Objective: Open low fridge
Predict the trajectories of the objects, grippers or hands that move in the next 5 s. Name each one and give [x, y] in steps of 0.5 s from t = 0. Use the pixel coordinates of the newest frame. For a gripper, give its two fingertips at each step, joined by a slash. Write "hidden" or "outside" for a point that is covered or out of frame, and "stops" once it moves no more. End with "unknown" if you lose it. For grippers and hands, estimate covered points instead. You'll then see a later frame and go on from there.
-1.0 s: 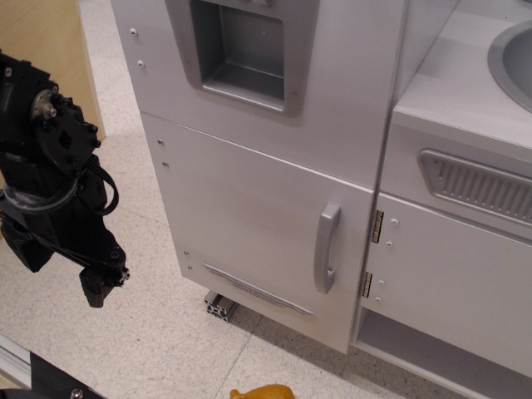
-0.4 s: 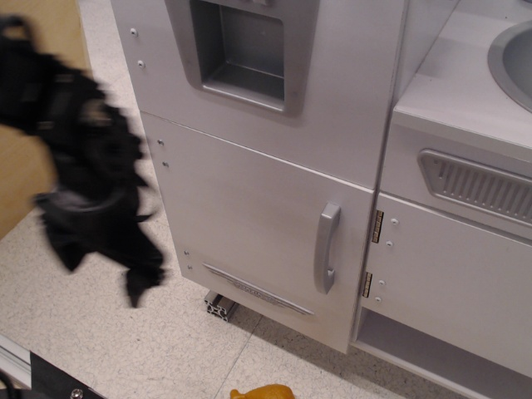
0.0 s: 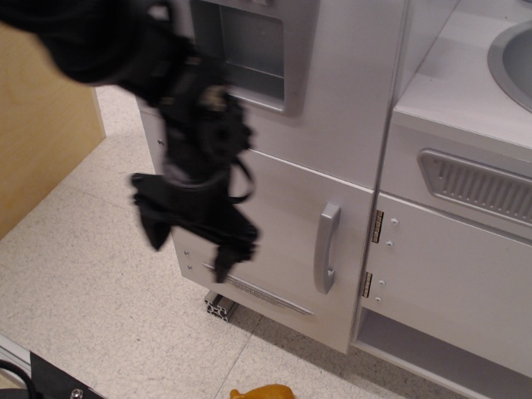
white lower fridge door: [256, 233] [256, 233] [256, 233] [256, 233] [254, 234] [235, 251] [232, 253] [232, 253] [232, 253] [218, 260] [176, 270]
black robot gripper: [157, 249]/[220, 281] [245, 252]/[305, 284] [293, 244]/[351, 271] [305, 243]/[345, 261] [303, 254]/[322, 263] [246, 278]/[272, 295] [192, 231]/[254, 266] [268, 197]/[331, 224] [307, 221]/[367, 246] [271, 270]/[328, 301] [204, 291]/[251, 326]

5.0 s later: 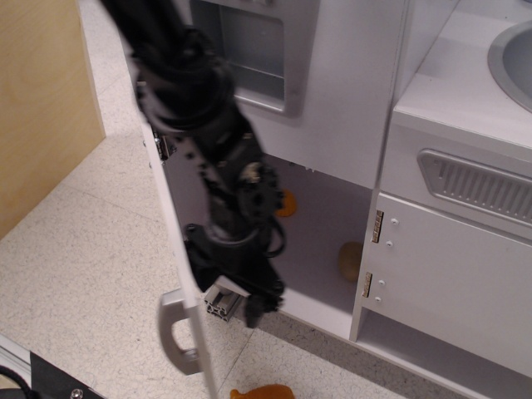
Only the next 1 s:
white lower fridge door: [176, 270] [126, 272] [83, 266]
black robot gripper: [204, 291]/[251, 326] [136, 277]/[181, 312] [83, 260]/[127, 295]

